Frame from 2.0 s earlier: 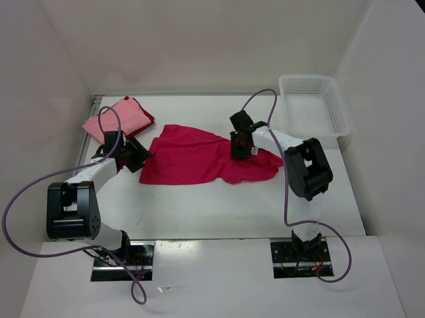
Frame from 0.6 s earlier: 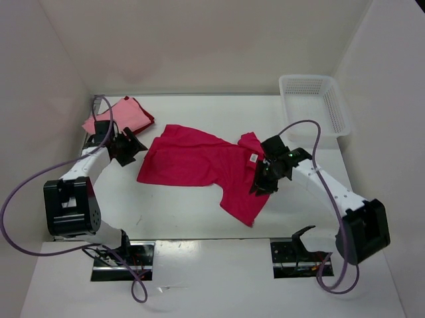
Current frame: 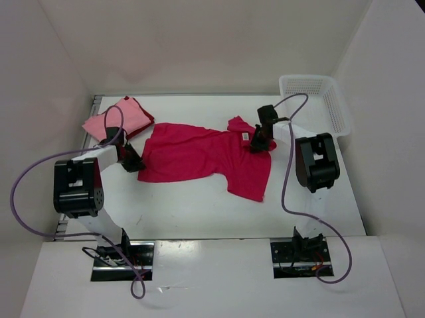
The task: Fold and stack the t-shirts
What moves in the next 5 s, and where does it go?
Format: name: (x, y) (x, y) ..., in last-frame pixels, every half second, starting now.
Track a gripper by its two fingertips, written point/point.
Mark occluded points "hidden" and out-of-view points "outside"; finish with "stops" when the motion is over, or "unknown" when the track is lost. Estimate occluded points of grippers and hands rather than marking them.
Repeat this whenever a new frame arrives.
crimson t-shirt: (211, 154) (211, 145) (211, 144) (211, 144) (210, 143) (210, 144) (210, 144) (210, 144) (210, 140) (212, 116) (222, 114)
robot's left gripper: (145, 168)/(145, 168) (127, 161)/(132, 156) (136, 177)/(140, 170) (140, 173)/(140, 172) (136, 165)/(138, 163) (137, 170)/(139, 166) (138, 168)/(138, 168) (138, 166)/(138, 166) (138, 165)/(138, 165) (131, 96)/(131, 96) (89, 46)/(89, 46)
robot's right gripper: (251, 152)/(251, 152) (247, 141)/(251, 143) (251, 142)/(251, 142) (251, 163)/(257, 167) (259, 176)/(269, 184) (261, 179)/(272, 190) (266, 182)/(272, 189) (261, 179)/(268, 185) (265, 181)/(265, 181) (283, 96)/(283, 96) (326, 33)/(326, 33)

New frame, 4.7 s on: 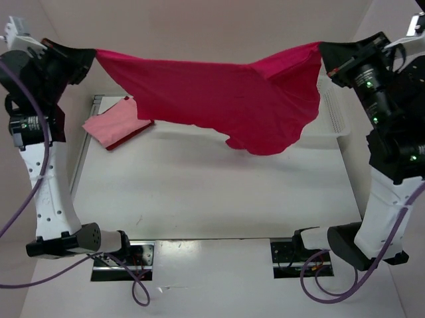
crimson t-shirt: (226, 96) (219, 129) (208, 83) (208, 89) (213, 133) (215, 148) (215, 143) (214, 140) stops
robot's left gripper: (96, 50)/(96, 50) (110, 75)/(110, 75) (123, 60)/(123, 60) (118, 74)/(118, 74) (142, 172)/(142, 172) (143, 183)/(143, 183) (140, 158)/(140, 158) (141, 152)/(141, 152) (142, 147)/(142, 147) (136, 155)/(139, 150) (139, 170)/(141, 166)
robot's right gripper: (321, 43)/(321, 43) (288, 33)/(288, 33) (284, 34)/(284, 34) (295, 49)/(295, 49) (278, 174)/(278, 174) (278, 190)/(278, 190) (276, 161)/(276, 161) (271, 135)/(271, 135) (269, 128)/(269, 128) (275, 138)/(275, 138) (277, 163)/(284, 167)

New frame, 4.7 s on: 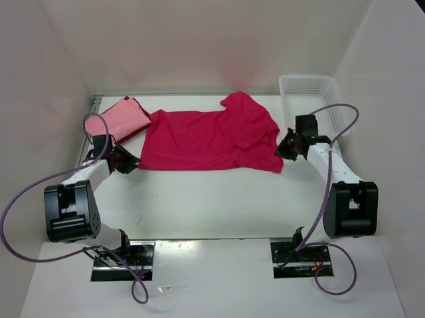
crimson t-shirt: (214, 137) (214, 137) (214, 137) (214, 138) (214, 143) (216, 150) stops
robot's left gripper: (137, 164)/(140, 160) (142, 168)/(142, 168) (142, 166)/(142, 166) (141, 164)/(141, 164) (139, 176)/(139, 176) (140, 193)/(145, 184) (148, 168)/(150, 167) (186, 178)/(188, 177) (182, 185)/(185, 183) (180, 185)/(183, 184) (174, 182)/(177, 180)
robot's right gripper: (275, 153)/(275, 153) (278, 164)/(284, 169) (278, 171)/(283, 175) (282, 167)/(282, 167) (292, 165)/(292, 165) (290, 165)/(301, 171) (259, 162)/(263, 164) (251, 161)/(258, 164) (252, 159)/(253, 159) (250, 154)/(255, 157) (250, 163)/(254, 165)

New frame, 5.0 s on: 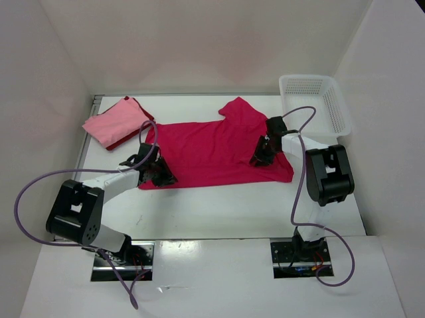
crimson t-shirt: (216, 150) (216, 150) (216, 150) (216, 150) (216, 150) (215, 156) (214, 160) (214, 163) (214, 165) (214, 168) (214, 170)
robot's left gripper: (174, 182)/(177, 180) (172, 182)/(174, 180) (171, 184)/(173, 183) (170, 179)/(173, 177) (167, 179)/(170, 177) (156, 190)/(158, 187) (157, 180)/(158, 178) (185, 182)/(186, 182) (182, 189)/(184, 188) (165, 205)/(168, 202) (148, 142)/(148, 142)
robot's right gripper: (250, 163)/(254, 165) (249, 163)/(250, 163) (239, 149)/(239, 149) (223, 146)/(231, 149) (248, 168)/(248, 168) (253, 177)/(253, 177) (249, 175)/(249, 175) (210, 188)/(210, 188) (202, 190)/(202, 190) (206, 199)/(206, 199) (208, 167)/(208, 167)

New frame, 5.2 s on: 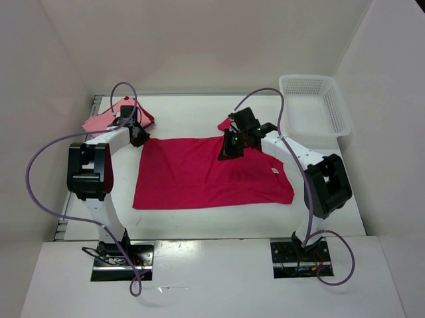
crimson t-shirt: (214, 170) (214, 170) (214, 170) (214, 170) (214, 170) (214, 170) (213, 171) (213, 173) (213, 176) (214, 180) (214, 180)
robot's left gripper: (144, 142)/(147, 140) (142, 140)/(147, 137) (145, 138)/(145, 138) (148, 139)/(148, 139) (148, 136)/(148, 136) (148, 134)/(148, 134) (148, 134)/(148, 134) (143, 136)/(143, 136) (134, 144)/(134, 144) (135, 166)/(135, 166) (135, 159)/(138, 156)
robot's right gripper: (218, 159)/(218, 159) (221, 167)/(221, 167) (223, 148)/(226, 149) (239, 112)/(247, 115) (238, 105)/(248, 108) (236, 111)/(242, 113) (238, 111)/(238, 111) (266, 114)/(266, 114) (275, 150)/(275, 150) (278, 173)/(278, 173) (270, 172)/(270, 172)

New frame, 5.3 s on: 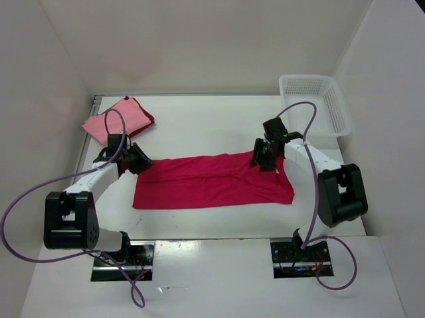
robot's left gripper: (150, 166)/(153, 163) (152, 174)/(155, 171) (150, 173)/(153, 170) (149, 166)/(152, 163) (154, 163)/(156, 161) (154, 164)/(157, 162) (155, 162)/(158, 159) stops
robot's right gripper: (250, 167)/(259, 170) (243, 166)/(247, 167) (246, 179)/(246, 179) (239, 187)/(242, 188) (255, 173)/(255, 173) (257, 179)/(257, 179) (254, 176)/(256, 176) (249, 190)/(250, 190) (239, 190)/(247, 191) (234, 189)/(241, 191) (240, 187)/(242, 188)

